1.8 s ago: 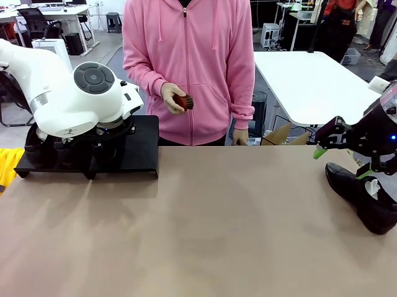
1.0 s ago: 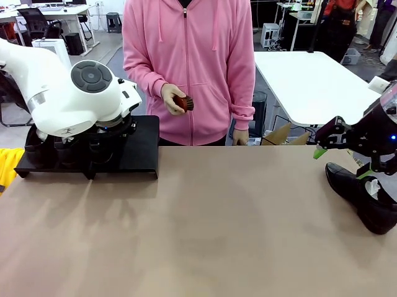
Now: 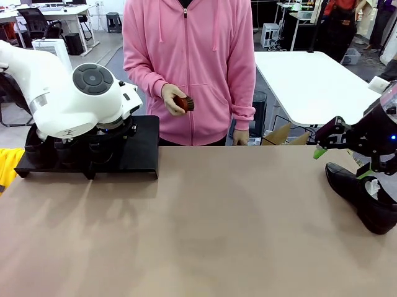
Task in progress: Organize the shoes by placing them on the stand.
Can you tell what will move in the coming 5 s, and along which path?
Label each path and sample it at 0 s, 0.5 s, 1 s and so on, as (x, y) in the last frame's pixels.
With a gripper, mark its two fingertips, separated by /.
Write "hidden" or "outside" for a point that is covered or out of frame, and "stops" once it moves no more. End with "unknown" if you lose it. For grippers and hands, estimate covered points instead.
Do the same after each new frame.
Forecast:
robot's left gripper: (126, 134)/(110, 131) (128, 98)/(110, 95) (172, 149)/(154, 145) (178, 158)/(159, 154) stops
robot's right gripper: (356, 174)/(317, 155) (356, 174)/(317, 155) (356, 174)/(317, 155) (356, 174)/(317, 155) (357, 186)/(318, 169) outside/(371, 178) outside/(374, 181) (385, 182)/(355, 191) (379, 184)/(349, 188) (370, 193)/(341, 194) (370, 196)/(340, 197)

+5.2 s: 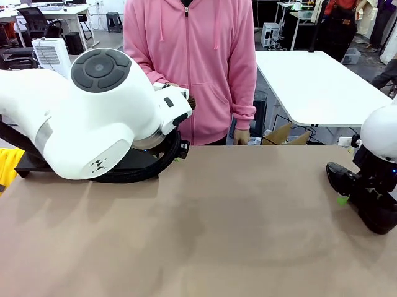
black leather shoe: (364, 197) (364, 197) (362, 197) (364, 197) (368, 178) (328, 185) (278, 200) (254, 212) (244, 213) (241, 220) (241, 220)
robot's left gripper: (177, 157)/(159, 153) (177, 157)/(159, 153) (177, 157)/(159, 153) (177, 157)/(159, 153) (177, 157)/(159, 153) (177, 157)/(159, 153) (176, 159)/(158, 155) (152, 164)/(133, 162) (148, 165)/(128, 163) stops
robot's right gripper: (369, 202)/(340, 202) (366, 204)/(343, 204) (360, 206)/(351, 206) (360, 205)/(359, 205) (366, 184)/(365, 184) (325, 186)/(324, 186) (272, 208)/(271, 209) (247, 219)/(246, 219) (236, 222)/(235, 222) (237, 224)/(226, 223) (239, 215)/(212, 211)

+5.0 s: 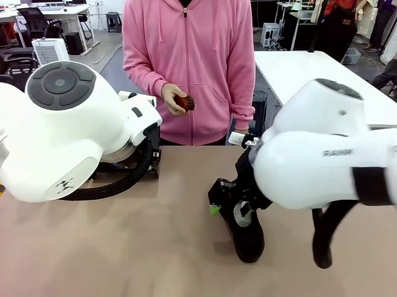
black leather shoe: (241, 220) (241, 220) (241, 220) (241, 220) (241, 220) (241, 220) (241, 220) (241, 220) (239, 218) (234, 213) (229, 208)
robot's left gripper: (149, 165)/(129, 163) (149, 165)/(129, 163) (149, 165)/(129, 163) (150, 168)/(131, 166) (186, 189)/(165, 190) (235, 209)/(213, 211) (245, 226)/(224, 230) (246, 221)/(226, 226) (243, 222)/(225, 227) (235, 227)/(232, 227) (234, 226)/(233, 226)
robot's right gripper: (239, 215)/(212, 211) (244, 217)/(212, 213) (243, 216)/(211, 212) (268, 202)/(235, 197) (337, 168)/(303, 153) (354, 172)/(319, 155) stops

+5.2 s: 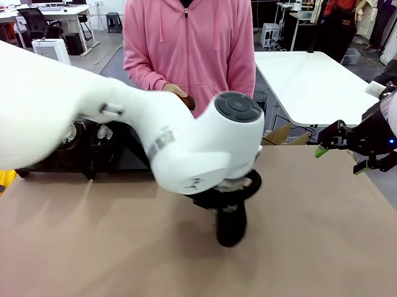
black leather shoe: (227, 205) (167, 148) (144, 137) (137, 137) stops
robot's left gripper: (223, 214)/(222, 214) (159, 154)/(158, 154) (132, 139)/(131, 139) (126, 136)/(125, 136) (128, 135)/(127, 135) (128, 137)/(127, 137) (131, 135)/(119, 136) (139, 126)/(112, 128) (137, 122)/(104, 124) (137, 127)/(102, 130) (137, 126)/(103, 129)

